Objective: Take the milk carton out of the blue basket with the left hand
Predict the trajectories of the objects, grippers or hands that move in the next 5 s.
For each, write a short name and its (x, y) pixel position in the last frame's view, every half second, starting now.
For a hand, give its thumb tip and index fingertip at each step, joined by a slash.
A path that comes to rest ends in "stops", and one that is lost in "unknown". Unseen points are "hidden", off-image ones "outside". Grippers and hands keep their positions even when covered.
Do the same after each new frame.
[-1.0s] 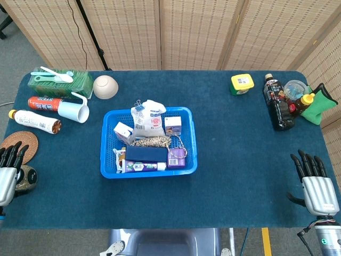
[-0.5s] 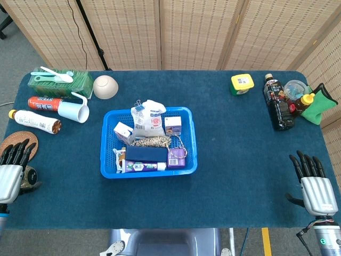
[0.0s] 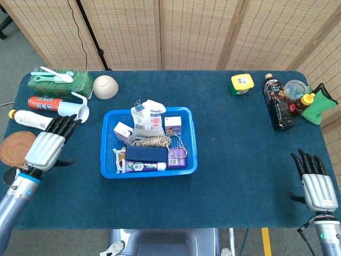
small white milk carton: (125, 133) (125, 133) (125, 133) (125, 133) (125, 133) (125, 133) (112, 128) (82, 124) (80, 135) stops
left robot hand: (75, 160)/(81, 121) (103, 142)/(113, 110) (115, 143)/(125, 117) (121, 143)/(131, 119) (125, 144)/(132, 124) (123, 141)/(129, 124) (108, 135)/(113, 121) (78, 131)/(81, 116) (78, 142)/(83, 125) (79, 146)/(86, 120) (64, 143)/(64, 110)
right robot hand: (288, 192)/(292, 154) (291, 190)/(296, 151) (293, 189)/(297, 151) (293, 189)/(298, 151) (293, 189)/(299, 151) (293, 189)/(298, 151) (291, 190)/(296, 151) (288, 190)/(292, 152) stops

